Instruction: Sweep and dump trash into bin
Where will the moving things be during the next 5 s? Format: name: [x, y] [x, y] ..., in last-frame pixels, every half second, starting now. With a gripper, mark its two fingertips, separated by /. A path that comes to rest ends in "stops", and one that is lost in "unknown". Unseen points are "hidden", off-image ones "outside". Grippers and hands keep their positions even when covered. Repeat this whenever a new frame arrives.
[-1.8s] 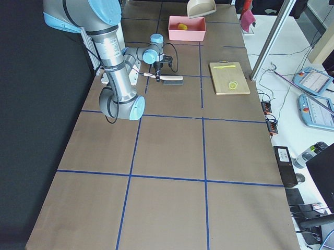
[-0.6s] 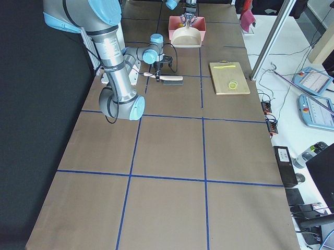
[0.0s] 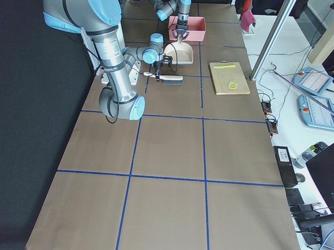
beige dustpan: [179, 52] [175, 59] [175, 61] stops
robot's left gripper: [181, 45]/[177, 45] [177, 52]/[174, 52] [177, 55]/[174, 55] [179, 55]/[173, 55] [181, 53]/[171, 52] [186, 45]/[175, 45] [195, 36]/[185, 38] [203, 26]/[193, 29] [200, 9]/[195, 14] outside/[189, 4] outside

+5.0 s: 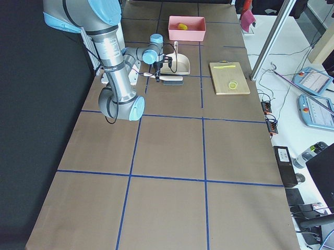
beige hand brush with dark bristles: [168, 79] [169, 78] [172, 83] [174, 91] [177, 109] [175, 128] [171, 147] [167, 154] [164, 153] stops
robot's right gripper: [158, 80]/[158, 82] [159, 79]/[159, 82] [162, 80]/[161, 83] [163, 92]/[163, 94] [166, 110]/[166, 113] [163, 137]/[164, 140] [157, 154]/[157, 157] [157, 154]/[156, 158] [156, 150]/[156, 159] [157, 141]/[157, 155] [162, 143]/[162, 158]

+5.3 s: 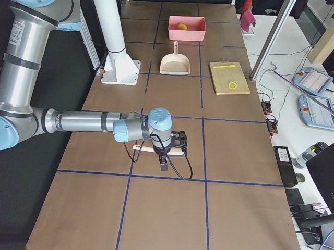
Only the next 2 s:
robot's right gripper: [162, 152]/[164, 169] [160, 160]/[162, 179] [159, 164]/[160, 183] stops

